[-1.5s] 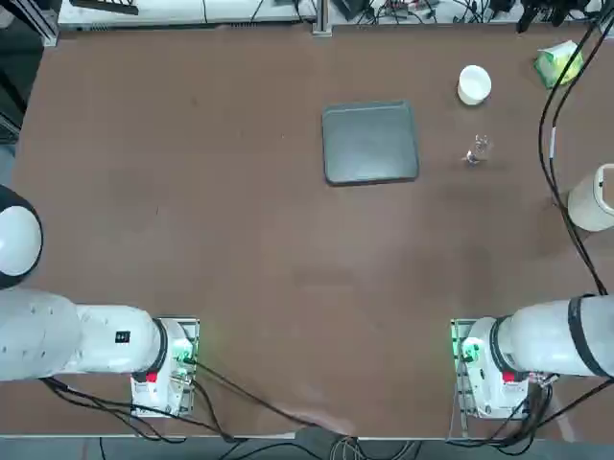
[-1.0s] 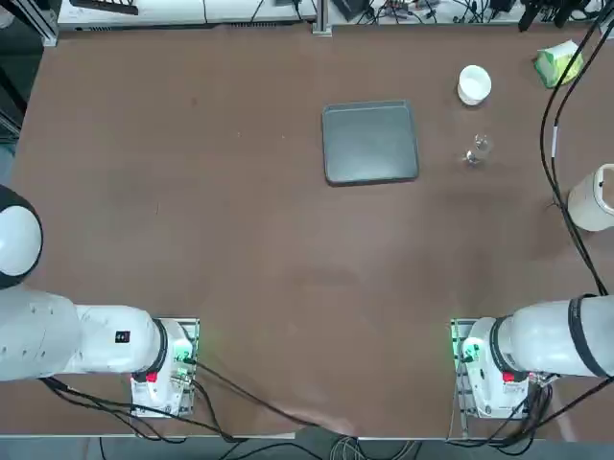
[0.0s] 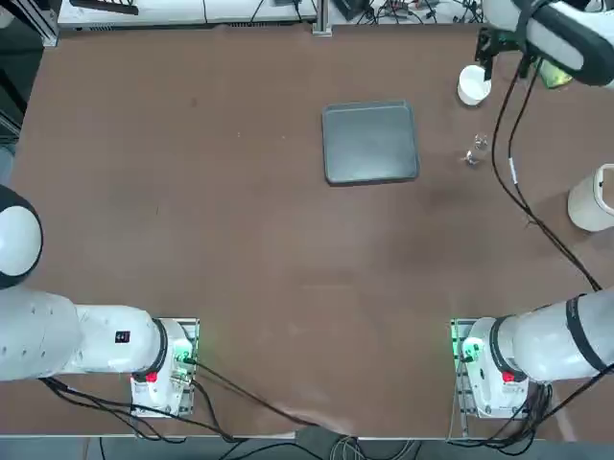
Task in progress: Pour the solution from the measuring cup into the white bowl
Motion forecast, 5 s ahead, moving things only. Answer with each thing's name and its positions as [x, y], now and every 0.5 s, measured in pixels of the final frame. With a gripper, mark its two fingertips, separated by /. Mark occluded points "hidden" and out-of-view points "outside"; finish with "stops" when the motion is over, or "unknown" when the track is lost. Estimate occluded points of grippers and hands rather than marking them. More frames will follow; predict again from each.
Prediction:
right gripper: [487, 79]/[523, 77] [477, 92]/[503, 102] [466, 106]/[484, 127] [459, 109]/[468, 137] [457, 110]/[462, 140] [459, 115]/[464, 146] [464, 116]/[469, 147] [466, 119]/[471, 149] [468, 123]/[472, 153] [470, 128]/[473, 158] [472, 133]/[475, 163]

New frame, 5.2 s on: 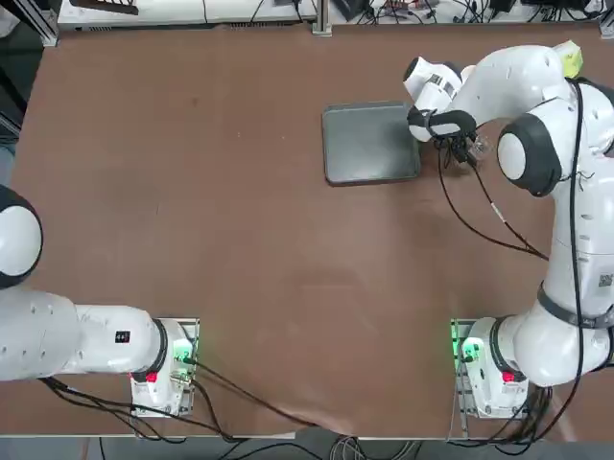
clear measuring cup: [478, 150] [478, 150] [478, 150] [478, 149] [477, 148] [473, 133] hidden hidden hidden hidden hidden
right gripper: [473, 135]/[475, 165] [475, 136]/[477, 167] [476, 139]/[478, 165] [477, 139]/[479, 163] [476, 138]/[479, 160] [473, 124]/[477, 146] [464, 80]/[471, 103] [466, 74]/[474, 96] [470, 69]/[479, 90] [471, 66]/[481, 86] [466, 63]/[479, 82]

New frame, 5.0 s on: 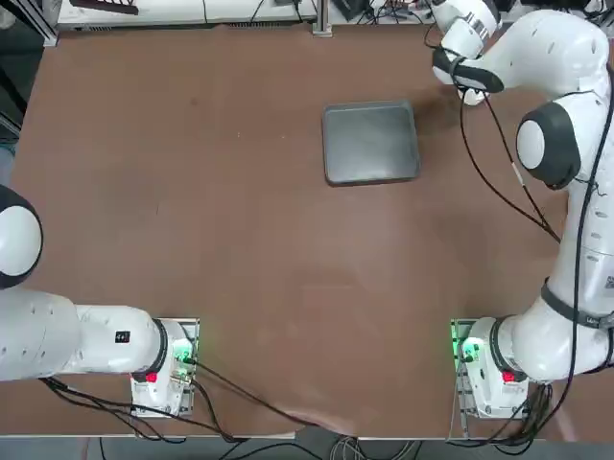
clear measuring cup: hidden hidden [467, 75] [466, 76] [467, 77] [471, 77] [475, 73] [481, 66] [484, 59] [486, 55] [489, 51]
right gripper: [466, 63]/[479, 82] [465, 64]/[479, 82] [463, 66]/[478, 82] [461, 68]/[476, 85] [460, 70]/[475, 88] [463, 70]/[477, 89] [466, 66]/[480, 86] [474, 57]/[485, 80] [481, 50]/[486, 75] [482, 45]/[486, 71] [484, 40]/[486, 67]

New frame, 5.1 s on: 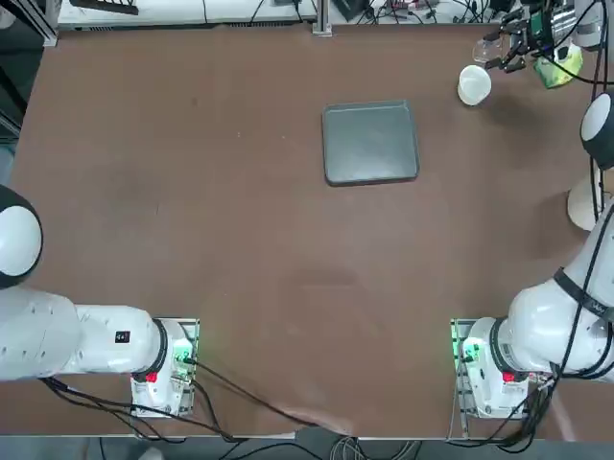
clear measuring cup: [489, 50] [494, 65] [498, 80] [502, 103] [506, 130] [504, 148] [497, 157] [491, 160] [488, 165] stops
right gripper: [485, 38]/[486, 66] [488, 55]/[496, 78] [493, 72]/[505, 92] [498, 96]/[509, 116] [502, 123]/[510, 146] [503, 140]/[509, 163] [498, 150]/[504, 173] [492, 152]/[497, 176] [487, 151]/[490, 179] [483, 149]/[485, 180] [467, 133]/[474, 161]

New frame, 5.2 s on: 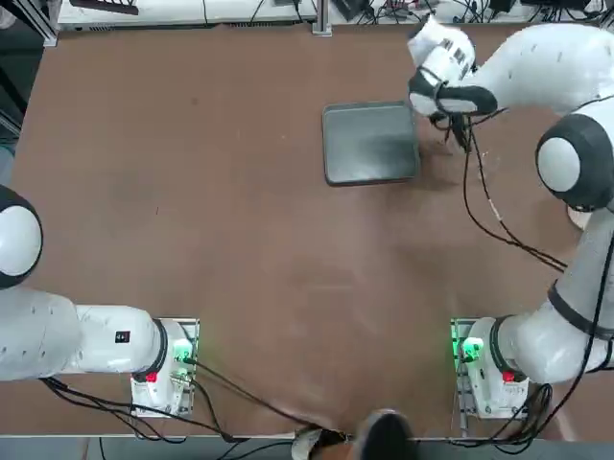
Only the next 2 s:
right gripper: [459, 125]/[468, 151] [463, 73]/[485, 89] [482, 49]/[514, 57] [505, 38]/[540, 40] [513, 44]/[548, 39]

